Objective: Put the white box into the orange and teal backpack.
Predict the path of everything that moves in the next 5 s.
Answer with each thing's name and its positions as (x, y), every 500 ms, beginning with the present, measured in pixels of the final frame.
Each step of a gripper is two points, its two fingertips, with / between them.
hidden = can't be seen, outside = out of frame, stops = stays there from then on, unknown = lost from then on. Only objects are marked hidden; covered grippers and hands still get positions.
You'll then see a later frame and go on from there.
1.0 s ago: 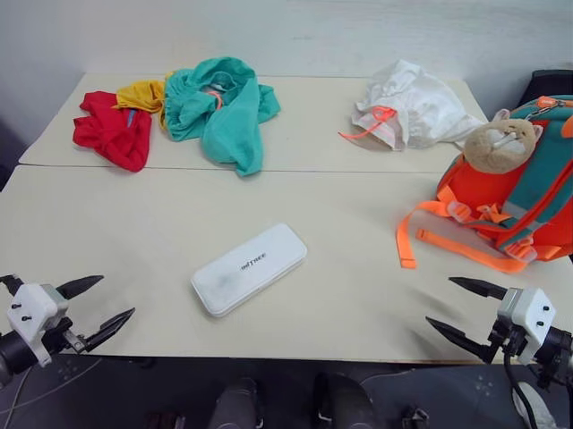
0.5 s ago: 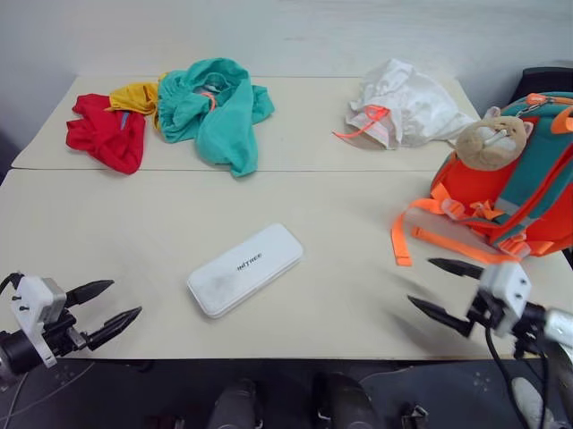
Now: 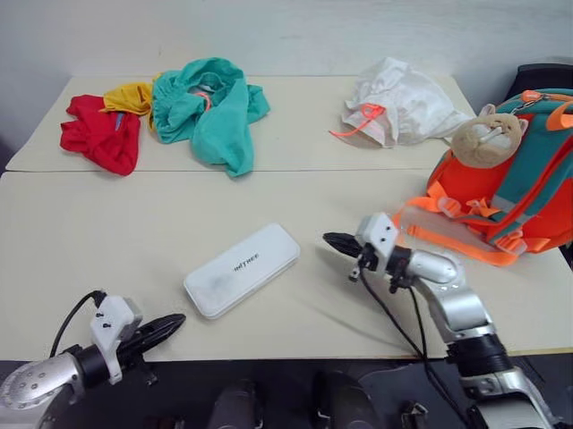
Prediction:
white box: (242, 270) (244, 270) (270, 273) (267, 267) (271, 276) (278, 276) (310, 272) (312, 272) (305, 271) (284, 262) (252, 237)
beige plush zipper charm: (488, 139) (490, 139) (498, 143) (484, 139) (490, 139) (488, 139) (500, 143) (499, 143) (494, 141) (494, 142) (490, 141)
left gripper: (184, 315)/(186, 318) (192, 296)/(194, 299) (216, 280)/(218, 285) (226, 282)/(227, 288) (211, 279)/(213, 283) (218, 281)/(219, 285) (250, 268)/(252, 273) (222, 261)/(233, 266) (256, 267)/(265, 263) (260, 265)/(270, 260) (226, 247)/(234, 244)
right gripper: (323, 234)/(322, 238) (295, 240)/(294, 244) (329, 276)/(329, 280) (356, 286)/(355, 289) (345, 270)/(344, 273) (335, 271)/(335, 274) (366, 273)/(366, 277) (382, 271)/(381, 274) (363, 264)/(363, 267) (373, 264)/(367, 270) (513, 268)/(480, 282)

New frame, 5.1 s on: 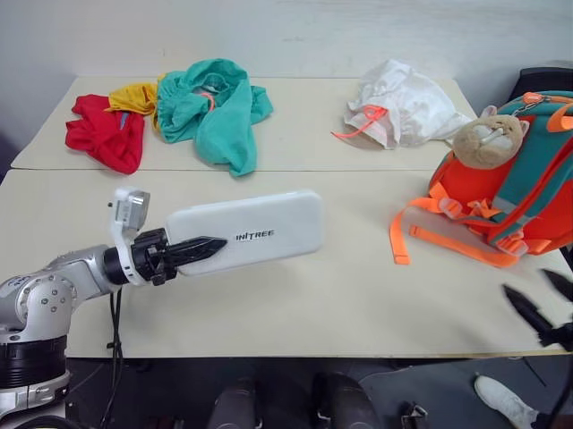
white box: (245, 232) (260, 238) (225, 212) (188, 186) (181, 185) (210, 187) (251, 207) hidden hidden hidden hidden
orange and teal backpack: (517, 182) (511, 179) (495, 173) (433, 181) (362, 199) (370, 201) (377, 206) (379, 206) (366, 204) (371, 204) (364, 204)
beige plush zipper charm: (489, 140) (481, 136) (443, 130) (361, 159) (299, 211) (286, 211) (292, 219) (293, 218) (289, 218) (294, 210) (281, 220)
left gripper: (219, 243)/(227, 241) (233, 243)/(242, 250) (205, 221)/(213, 225) (172, 199)/(179, 200) (165, 199)/(172, 202) (189, 202)/(198, 207) (241, 210)/(249, 219) (327, 188)/(331, 198) (264, 184)/(263, 232) (273, 194)/(277, 237) (270, 205)/(279, 234)
right gripper: (541, 269)/(502, 284) (540, 189)/(489, 204) (467, 176)/(424, 181) (385, 200)/(357, 208) (348, 241)/(336, 253) (345, 243)/(333, 253) (346, 249)/(334, 260) (348, 252)/(336, 263) (342, 248)/(330, 257) (339, 245)/(327, 253) (341, 243)/(329, 250)

